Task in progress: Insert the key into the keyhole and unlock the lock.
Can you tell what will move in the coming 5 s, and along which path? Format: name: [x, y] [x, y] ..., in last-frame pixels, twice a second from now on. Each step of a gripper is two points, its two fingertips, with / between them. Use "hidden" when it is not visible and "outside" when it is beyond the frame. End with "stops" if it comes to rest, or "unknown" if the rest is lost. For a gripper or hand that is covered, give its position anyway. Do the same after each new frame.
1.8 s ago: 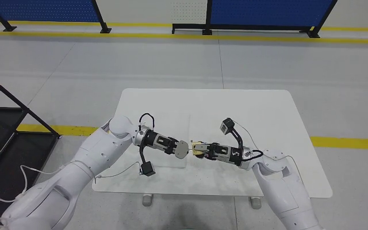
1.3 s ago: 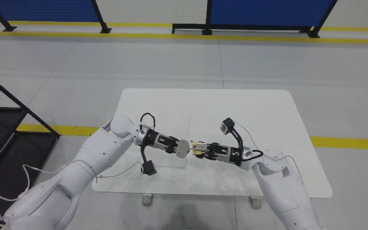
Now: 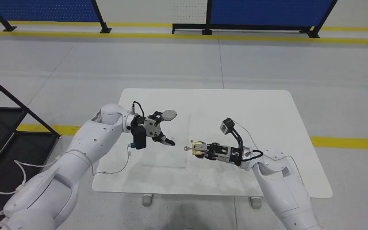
robot's left gripper: [176, 114]/[174, 146] [176, 106]/[176, 142] [182, 98]/[183, 134] [178, 106]/[180, 133] [176, 100]/[180, 125] [178, 94]/[185, 113] [180, 111]/[182, 118] [180, 120]/[178, 122] [178, 133]/[173, 136] [177, 134]/[173, 138] [181, 148]/[175, 139]

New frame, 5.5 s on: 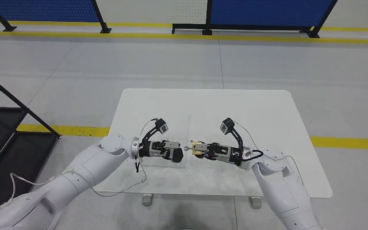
robot's left gripper: [183, 156]/[178, 143] [185, 157]/[180, 144] [184, 155]/[178, 143] [185, 152]/[183, 148] [187, 150]/[185, 146] [188, 148]/[187, 146] [188, 148]/[188, 148] [191, 148]/[191, 148] stops

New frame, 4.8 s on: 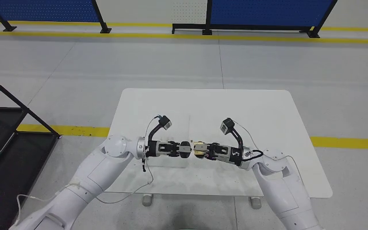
silver key: [192, 149] [192, 149] [193, 148] [193, 148] [193, 147] [193, 147] [193, 147] [193, 148] [193, 148] [197, 148] [201, 149]
robot's left gripper: [192, 149]/[192, 149] [192, 148]/[192, 148] [192, 148]/[192, 148] [192, 147]/[192, 147] [192, 146]/[192, 147] [192, 147]/[192, 148] [192, 148]/[192, 149] [193, 149]/[193, 150] [190, 142]/[192, 154] [156, 117]/[165, 148] [155, 117]/[165, 148]
robot's right gripper: [194, 147]/[194, 148] [194, 147]/[194, 148] [194, 147]/[194, 148] [194, 147]/[194, 148] [194, 147]/[194, 148] [194, 147]/[194, 148] [194, 147]/[194, 148] [194, 147]/[194, 148] [194, 147]/[194, 148] [194, 147]/[194, 148] [201, 145]/[202, 145]

